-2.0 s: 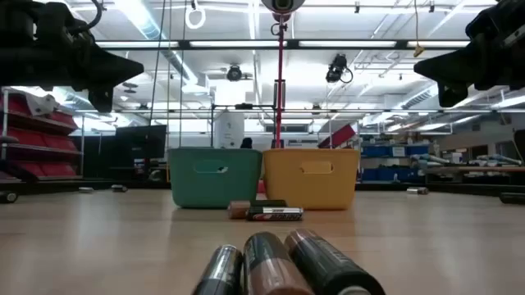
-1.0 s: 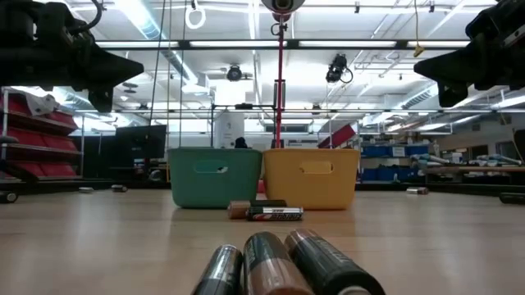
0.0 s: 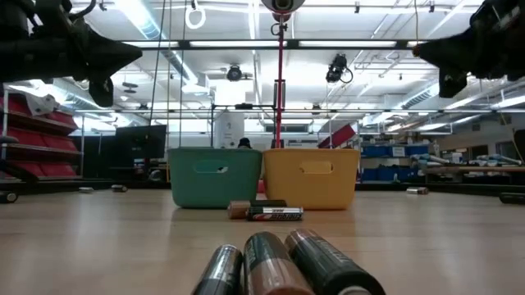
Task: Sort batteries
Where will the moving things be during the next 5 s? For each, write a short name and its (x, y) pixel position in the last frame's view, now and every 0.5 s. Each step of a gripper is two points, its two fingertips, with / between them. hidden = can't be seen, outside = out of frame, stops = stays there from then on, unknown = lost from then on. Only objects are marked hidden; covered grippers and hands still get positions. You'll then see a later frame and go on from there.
Duracell battery: (331, 265) (331, 265) (338, 265) (354, 265) (369, 265) (380, 265) (385, 265) stops
Duracell battery: (274, 267) (274, 267) (278, 267) (285, 267) (293, 267) (297, 267) stops
robot's left gripper: (142, 54)/(141, 51) (144, 62)/(144, 60) (143, 109)/(150, 104) (149, 130)/(163, 130) (117, 165)/(133, 169) (114, 180)/(130, 185) (111, 181)/(129, 186) (109, 182)/(125, 187) (110, 184)/(127, 188) (111, 188)/(131, 193) (123, 189)/(140, 192)
robot's right gripper: (414, 47)/(413, 47) (406, 64)/(406, 65) (401, 82)/(402, 85) (398, 107)/(403, 115) (394, 116)/(404, 131) (394, 128)/(406, 143) (394, 135)/(406, 149) (392, 125)/(401, 145) (395, 122)/(400, 147) stops

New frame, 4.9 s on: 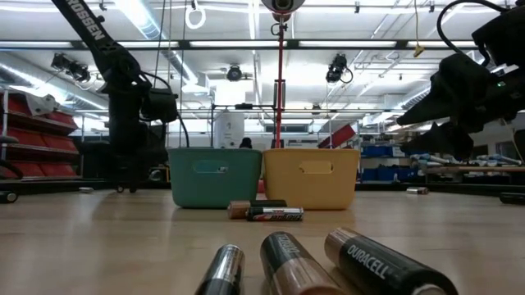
black and copper battery: (121, 189) (130, 189) (139, 189) (140, 189) (175, 153) (202, 135) (218, 125) hidden hidden hidden hidden
robot's left gripper: (118, 189)/(135, 193) (124, 189)/(140, 192) (134, 195)/(142, 197) (138, 191)/(142, 192) (190, 158)/(191, 156) (213, 125)/(213, 123) (222, 132)/(222, 128) (160, 121)/(157, 117) (67, 147)/(67, 146) (36, 171)/(26, 174) (16, 191)/outside
robot's right gripper: (397, 124)/(401, 148) (400, 130)/(403, 151) (402, 136)/(405, 154) (401, 140)/(405, 155) (396, 140)/(405, 154) (384, 110)/(391, 129) (382, 115)/(390, 131) (381, 113)/(388, 129) (381, 132)/(389, 147) (381, 133)/(387, 150) (380, 139)/(387, 156)

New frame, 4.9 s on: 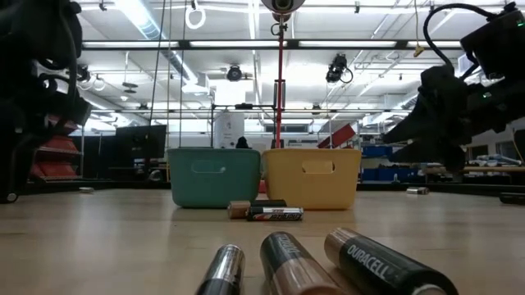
black battery: (7, 197) (5, 197) hidden hidden hidden hidden hidden (7, 195) (19, 194) (37, 194) (53, 193)
robot's left gripper: (17, 189)/(0, 194) (19, 199)/(2, 206) (35, 200)/(30, 202) (38, 195)/(32, 196) (13, 198)/outside outside (9, 197)/outside (28, 167)/(13, 170) outside (22, 185)/(5, 195) (58, 174)/(55, 185)
robot's right gripper: (382, 141)/(388, 157) (378, 136)/(384, 153) (375, 127)/(380, 146) (375, 127)/(380, 146) (375, 127)/(381, 146) (376, 127)/(381, 146) (376, 127)/(381, 146) (375, 127)/(381, 146) (378, 149)/(386, 165) (379, 169)/(390, 182) (367, 159)/(376, 173)

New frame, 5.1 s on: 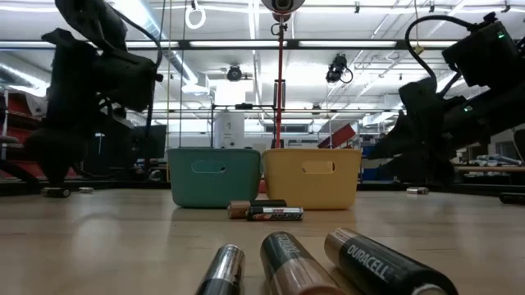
black battery: (56, 193) (68, 193) (77, 189) (115, 173) (183, 141) (223, 122) hidden hidden hidden hidden hidden
robot's left gripper: (63, 175)/(58, 185) (63, 186)/(56, 199) (69, 193)/(67, 197) (94, 172)/(94, 174) (218, 102)/(220, 100) (218, 142)/(222, 139) (172, 103)/(173, 99) outside outside outside outside
robot's right gripper: (366, 157)/(375, 171) (369, 158)/(376, 171) (373, 165)/(379, 175) (374, 168)/(379, 176) (374, 167)/(378, 174) (373, 166)/(377, 173) (371, 147)/(372, 158) (378, 133)/(378, 146) (388, 128)/(387, 143) stops

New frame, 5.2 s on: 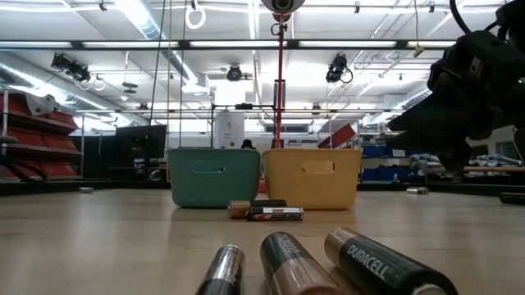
robot's left gripper: outside outside outside outside outside outside outside/(13, 243) outside (10, 139)/outside outside outside

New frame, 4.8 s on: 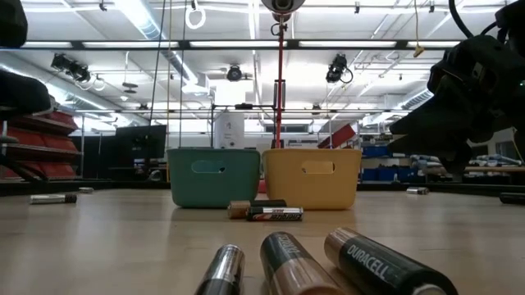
black battery: hidden hidden (51, 197) (131, 149) (208, 112) (231, 116) (220, 148) hidden hidden hidden hidden
robot's left gripper: outside outside (64, 197)/(54, 201) (163, 112)/(158, 112) (209, 117)/(207, 118) (231, 120)/(230, 121) (218, 154)/(214, 155) (226, 171)/(222, 173) (215, 171)/(208, 176) (227, 148)/(222, 152) (231, 111)/(229, 113)
robot's right gripper: (389, 131)/(388, 146) (390, 132)/(388, 147) (390, 132)/(388, 146) (390, 133)/(388, 147) (389, 133)/(388, 146) (386, 132)/(386, 145) (385, 128)/(387, 140) (367, 110)/(371, 123) (359, 99)/(363, 114) (362, 106)/(363, 121) (373, 161)/(376, 173)

